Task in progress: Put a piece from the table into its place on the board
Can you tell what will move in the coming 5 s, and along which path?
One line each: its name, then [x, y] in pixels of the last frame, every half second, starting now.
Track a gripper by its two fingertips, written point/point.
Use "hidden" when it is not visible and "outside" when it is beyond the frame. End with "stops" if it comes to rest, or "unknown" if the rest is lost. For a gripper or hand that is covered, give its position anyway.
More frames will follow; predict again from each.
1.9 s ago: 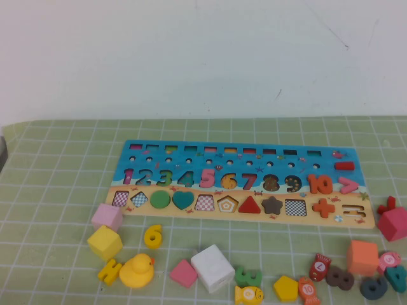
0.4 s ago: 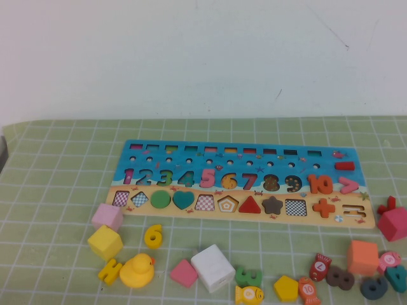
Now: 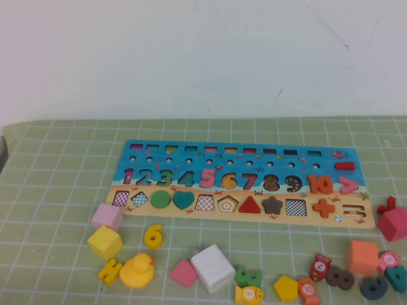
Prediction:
robot's left gripper: outside outside outside outside outside outside outside outside [50, 252]/[50, 252] [130, 198]/[130, 198] [159, 212]/[170, 216]

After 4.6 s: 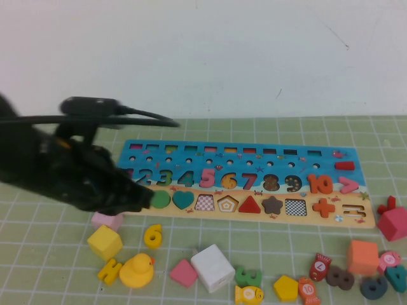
yellow number 6 piece: [153, 236] [153, 236] [153, 236] [154, 238] [179, 194] [219, 167] [229, 179] [226, 179] stops
robot's left gripper: [142, 195]/[142, 195] [151, 215]/[172, 221] [143, 222]/[170, 231] [150, 228]/[165, 232] [172, 186]/[187, 190] [220, 152]/[234, 154] [226, 167]/[240, 170] [223, 168]/[237, 171] [218, 167]/[232, 170] stops

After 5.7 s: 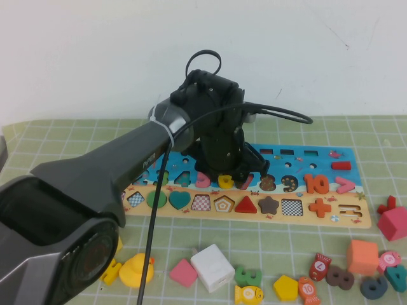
robot's left gripper: [219, 169]/[239, 173] [233, 138]/[239, 141] outside outside outside outside [62, 164]/[62, 164] [8, 272]/[8, 272] outside outside outside

